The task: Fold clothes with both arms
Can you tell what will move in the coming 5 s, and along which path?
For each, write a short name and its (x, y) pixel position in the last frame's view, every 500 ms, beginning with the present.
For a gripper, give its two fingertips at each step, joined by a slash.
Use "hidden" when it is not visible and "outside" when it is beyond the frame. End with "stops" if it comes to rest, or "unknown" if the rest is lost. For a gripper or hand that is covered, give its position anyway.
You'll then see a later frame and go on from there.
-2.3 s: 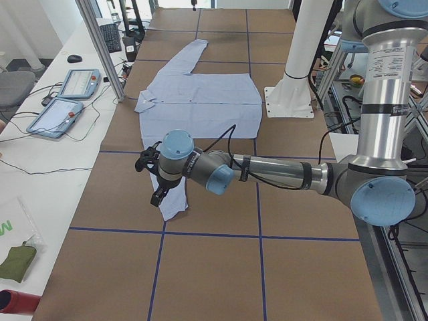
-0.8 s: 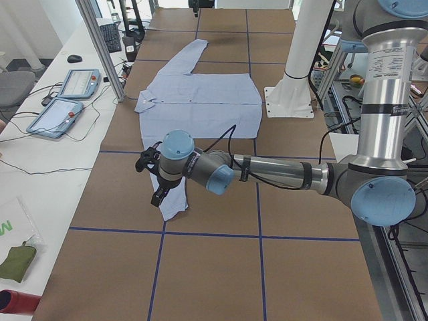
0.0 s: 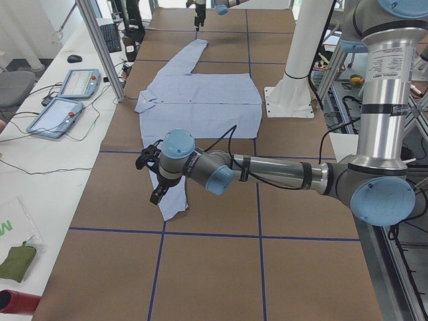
robot's right gripper: (198, 32)/(202, 27) (198, 37)/(204, 34) (201, 40)/(206, 37) (203, 42)/(208, 39) (204, 43)/(208, 40) (206, 42)/(206, 42) (199, 39)/(199, 39) (186, 56)/(186, 56) (179, 80)/(179, 80) (179, 97)/(179, 97) (178, 106)/(180, 105)

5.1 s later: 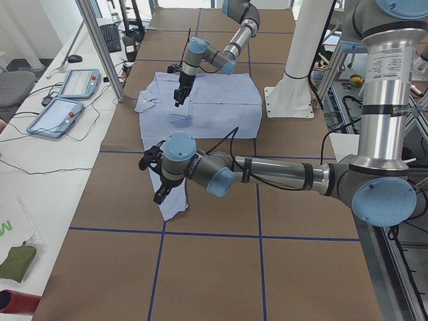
light blue shirt: (192, 118) (192, 118) (192, 118) (192, 118) (192, 118) (192, 117) (193, 115) (194, 112) (196, 110) (197, 107) (199, 105)
robot's left gripper: (161, 200)/(174, 181) (168, 198)/(176, 178) (177, 209)/(178, 190) (179, 217)/(179, 201) (178, 216)/(178, 204) (176, 209)/(176, 208) (165, 183)/(165, 183) (158, 135)/(158, 135) (171, 93)/(171, 93) (179, 73)/(179, 73) (185, 70)/(185, 70)
robot's right gripper: (177, 106)/(181, 105) (173, 105)/(182, 102) (169, 93)/(178, 90) (169, 92)/(178, 89) (169, 92)/(179, 89) (170, 92)/(179, 89) (174, 81)/(182, 79) (177, 64)/(184, 61) (181, 55)/(187, 52) (182, 53)/(188, 49) (183, 51)/(189, 47)

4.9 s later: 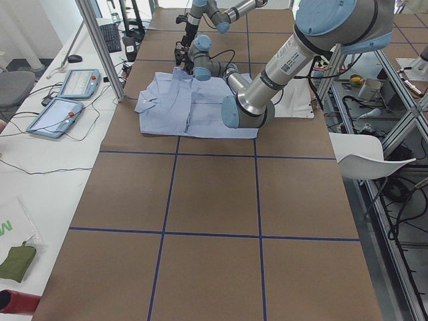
robot's left gripper: (185, 70)/(185, 70) (188, 72)/(187, 65) (193, 73)/(191, 59) (198, 84)/(196, 69) (200, 93)/(198, 79) (201, 97)/(199, 84) (201, 98)/(199, 84) (201, 98)/(199, 85) (201, 99)/(199, 86) (201, 100)/(199, 86) (206, 107)/(203, 94)
robot's right gripper: (183, 51)/(188, 47) (184, 50)/(190, 47) (192, 55)/(199, 52) (219, 65)/(227, 62) (243, 71)/(249, 67) (249, 77)/(254, 72) (247, 77)/(252, 73) (247, 77)/(251, 73) (246, 76)/(250, 73) stops

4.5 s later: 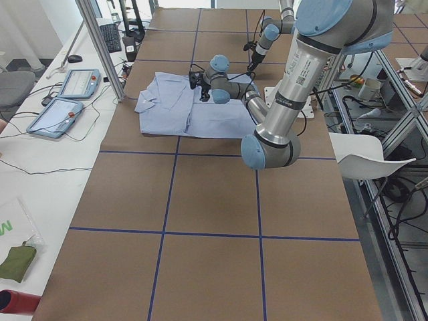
robot's left gripper: (201, 100)/(199, 86) (206, 108)/(204, 94) (226, 125)/(223, 111) (239, 129)/(234, 117) (246, 137)/(240, 126) (251, 141)/(246, 130) (254, 140)/(249, 132) (255, 140)/(251, 134) (253, 135)/(252, 135) (255, 132)/(255, 132) (251, 120)/(251, 120)
robot's right gripper: (248, 75)/(248, 75) (247, 74)/(247, 74) (247, 74)/(247, 74) (247, 74)/(247, 74) (247, 75)/(247, 75) (247, 75)/(247, 75) (247, 75)/(247, 75) (247, 75)/(248, 75) (247, 75)/(247, 75) (247, 74)/(247, 74) (243, 67)/(243, 67)

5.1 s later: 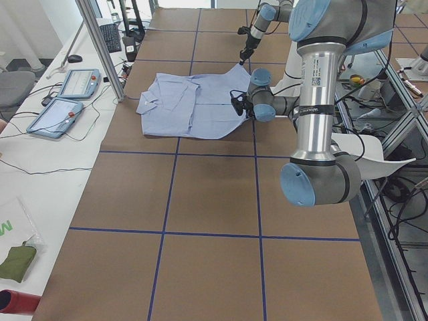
light blue shirt: (197, 104) (190, 104) (184, 104) (180, 103) (177, 102) (176, 102) stops
robot's left gripper: (248, 118)/(248, 118) (224, 104)/(223, 103) (204, 103)/(204, 103) (193, 102)/(193, 102) (175, 108)/(175, 108) (161, 116)/(161, 116) (153, 123)/(153, 123) (148, 127)/(148, 127) (148, 132)/(146, 129) stops
robot's right gripper: (241, 65)/(241, 65) (226, 57)/(226, 57) (212, 49)/(212, 49) (203, 48)/(203, 48) (192, 45)/(192, 45) (180, 51)/(180, 51) (173, 59)/(173, 59) (171, 66)/(171, 66) (169, 69)/(169, 69) (163, 68)/(163, 68) (154, 61)/(164, 64)

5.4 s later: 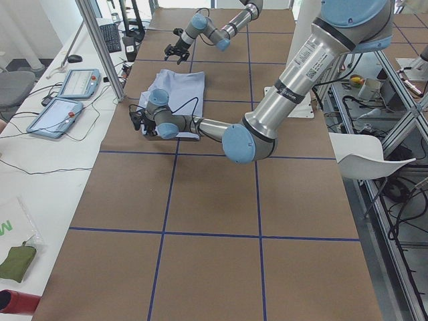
light blue shirt: (173, 104) (173, 104) (173, 104) (175, 103) (179, 100) (182, 97) (197, 95) (212, 92) (221, 90) stops
robot's left gripper: (148, 134)/(146, 131) (149, 136)/(147, 132) (149, 136)/(147, 132) (149, 136)/(148, 132) (150, 138)/(149, 134) (151, 137)/(149, 133) (154, 130)/(153, 125) (171, 124)/(170, 119) (198, 123)/(195, 116) (211, 127)/(206, 119) (213, 128)/(209, 120)
robot's right gripper: (165, 60)/(176, 64) (189, 68)/(200, 71) (196, 72)/(206, 73) (198, 74)/(207, 75) (201, 75)/(202, 75) (209, 67)/(209, 68) (238, 67)/(238, 67) (261, 67)/(263, 66) (249, 60)/(257, 58) (236, 58)/(247, 56) (236, 59)/(246, 57)

